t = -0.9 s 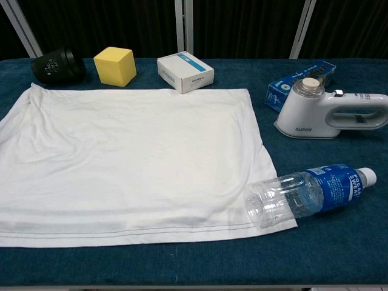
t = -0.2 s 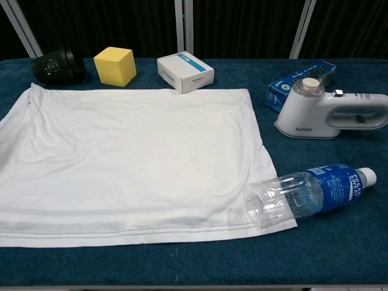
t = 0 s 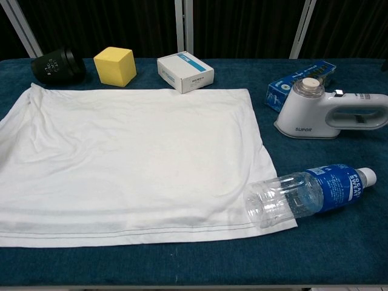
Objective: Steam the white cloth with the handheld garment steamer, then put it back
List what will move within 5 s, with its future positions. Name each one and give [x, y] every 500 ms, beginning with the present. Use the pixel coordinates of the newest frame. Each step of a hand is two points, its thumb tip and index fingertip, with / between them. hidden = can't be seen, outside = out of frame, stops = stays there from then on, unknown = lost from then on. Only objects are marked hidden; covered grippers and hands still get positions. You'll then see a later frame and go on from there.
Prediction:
white handheld garment steamer: [327, 111] [327, 111] [327, 111] [328, 112] [328, 114] [331, 116] [323, 108] [311, 97] [276, 91] [238, 103] [221, 117]
left robot hand: outside outside outside outside outside outside outside outside [48, 140]/[85, 102] [71, 154]/[98, 131] [74, 156]/[102, 140]
right robot hand: [387, 101]/[382, 70] [360, 116]/[354, 92] [345, 123]/[342, 98] [339, 129]/[338, 100] [338, 137]/[340, 106] [337, 138]/[344, 108] [326, 123]/[331, 98] [314, 104]/[310, 83] [281, 98]/[276, 73] [243, 111]/[239, 85] [227, 123]/[222, 99]

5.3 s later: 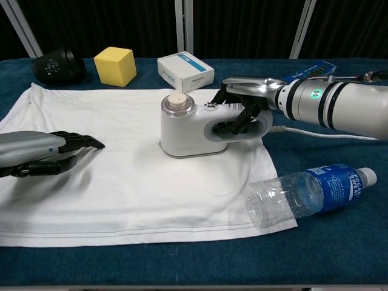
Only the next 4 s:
white handheld garment steamer: [210, 126] [227, 102] [196, 127] [236, 112] [239, 99] [212, 121] [248, 114] [309, 107] [332, 116]
left robot hand: [76, 158]/[104, 146] [76, 159]/[105, 147] [76, 160]/[105, 147] [78, 159]/[106, 147] [79, 159]/[107, 148] [79, 159]/[107, 148] [77, 152]/[106, 141] [53, 124]/[83, 113] [25, 104]/[56, 92]
right robot hand: [217, 130]/[212, 107] [232, 107]/[229, 86] [202, 130]/[196, 107] [241, 117]/[236, 95] [243, 106]/[239, 82] [219, 126]/[213, 103] [253, 121]/[249, 97] [315, 114]/[312, 90] [347, 132]/[340, 97]

